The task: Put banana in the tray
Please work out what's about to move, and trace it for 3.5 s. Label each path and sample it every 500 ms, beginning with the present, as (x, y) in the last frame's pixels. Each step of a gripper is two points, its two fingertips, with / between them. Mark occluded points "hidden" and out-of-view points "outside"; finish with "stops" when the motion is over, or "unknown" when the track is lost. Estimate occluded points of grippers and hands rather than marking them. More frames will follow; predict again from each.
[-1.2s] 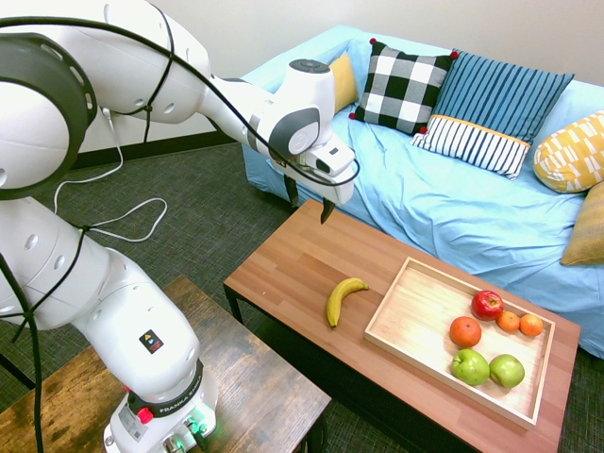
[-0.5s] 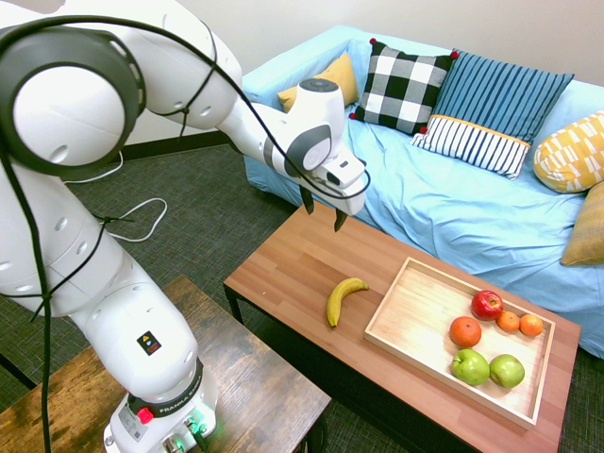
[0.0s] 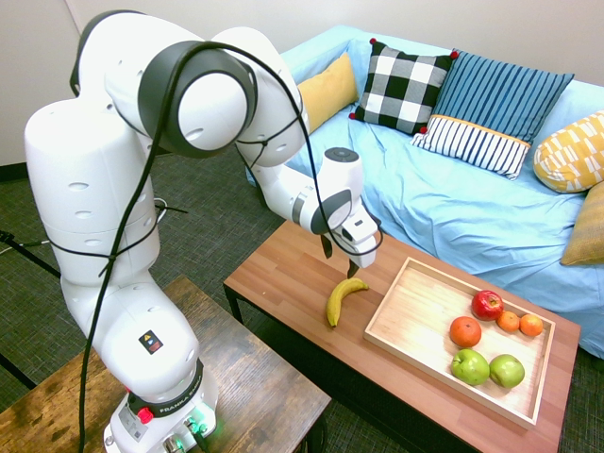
yellow banana: (343, 297) (343, 297) (343, 297) (343, 297) (341, 296) (350, 295) (374, 297) (398, 299)
gripper: (349, 272)/(330, 253) (352, 298)/(334, 278) (353, 307)/(336, 287) (352, 309)/(335, 289) (347, 302)/(334, 288) (343, 292)/(337, 285) (369, 263)/(363, 257) (408, 291)/(402, 285)

